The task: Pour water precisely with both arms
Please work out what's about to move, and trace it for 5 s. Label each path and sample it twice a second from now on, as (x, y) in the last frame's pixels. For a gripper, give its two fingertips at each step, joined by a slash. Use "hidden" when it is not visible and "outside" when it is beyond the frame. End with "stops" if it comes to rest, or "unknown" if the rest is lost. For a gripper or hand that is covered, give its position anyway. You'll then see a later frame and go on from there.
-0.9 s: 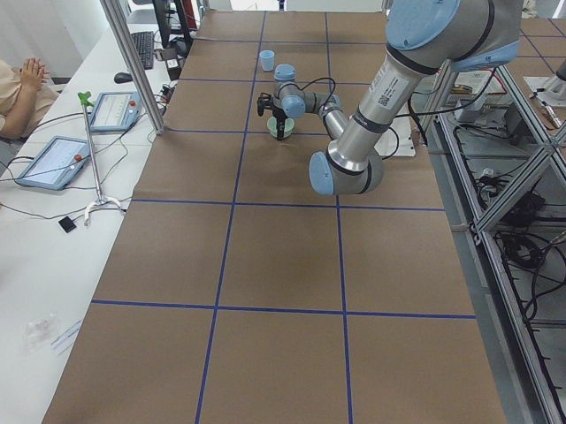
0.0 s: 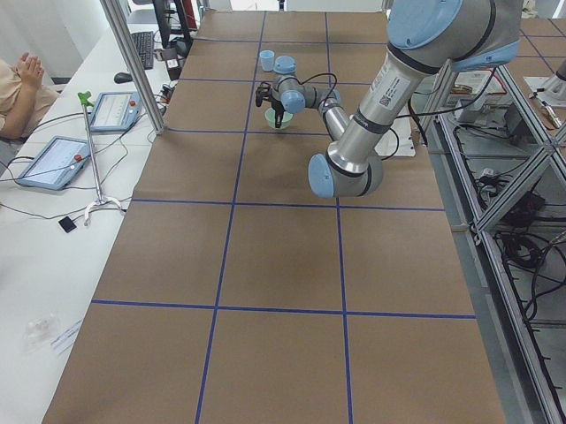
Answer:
pale green bowl: (279, 117) (275, 148) (271, 178) (266, 207) (261, 225) (258, 237) (257, 237) (256, 237) hidden hidden hidden
robot's left gripper: (277, 129)/(278, 128) (272, 149)/(272, 148) (263, 190)/(263, 189) (257, 218)/(257, 217) (249, 237)/(250, 237) (246, 245)/(248, 242) (226, 251)/(240, 233) (206, 262)/(224, 240) (193, 286)/(212, 260) (197, 305)/(216, 277) (206, 311)/(222, 281)

